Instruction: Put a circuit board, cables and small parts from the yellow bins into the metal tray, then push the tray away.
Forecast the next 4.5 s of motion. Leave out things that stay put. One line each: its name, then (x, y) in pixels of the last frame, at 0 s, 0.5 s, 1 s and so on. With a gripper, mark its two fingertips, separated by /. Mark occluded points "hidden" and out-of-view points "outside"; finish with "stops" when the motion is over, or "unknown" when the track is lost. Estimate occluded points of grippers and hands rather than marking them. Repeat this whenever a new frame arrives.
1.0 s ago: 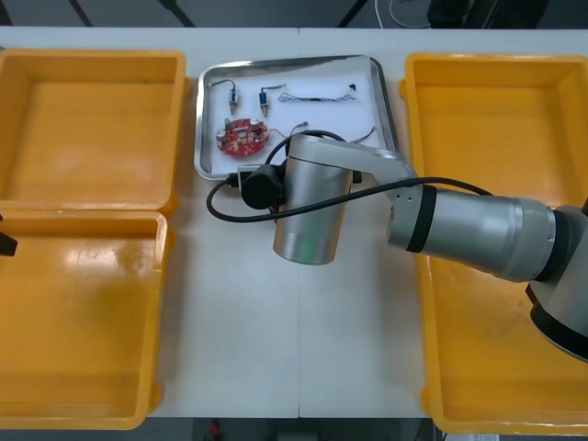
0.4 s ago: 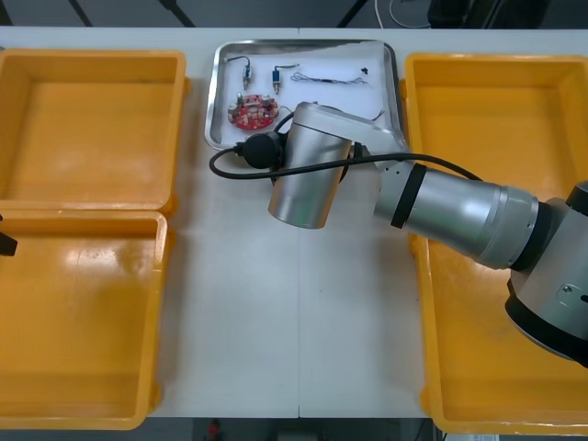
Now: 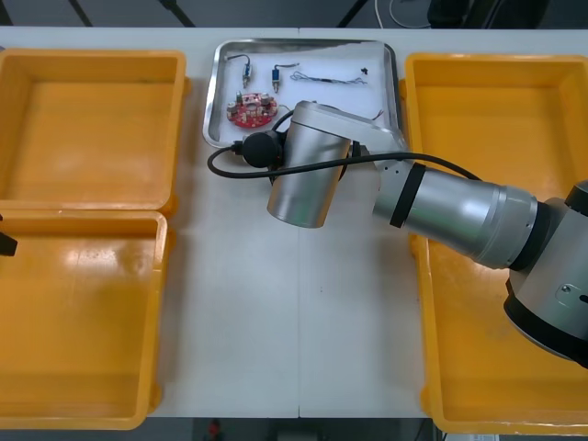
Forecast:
robot's right gripper: (310, 150)/(310, 143) (307, 164)/(309, 136) (299, 193)/(305, 163) (349, 206)/(367, 178) (399, 196)/(431, 184) (491, 217)/(526, 219) (528, 274)/(563, 280) (533, 286)/(569, 292) stops

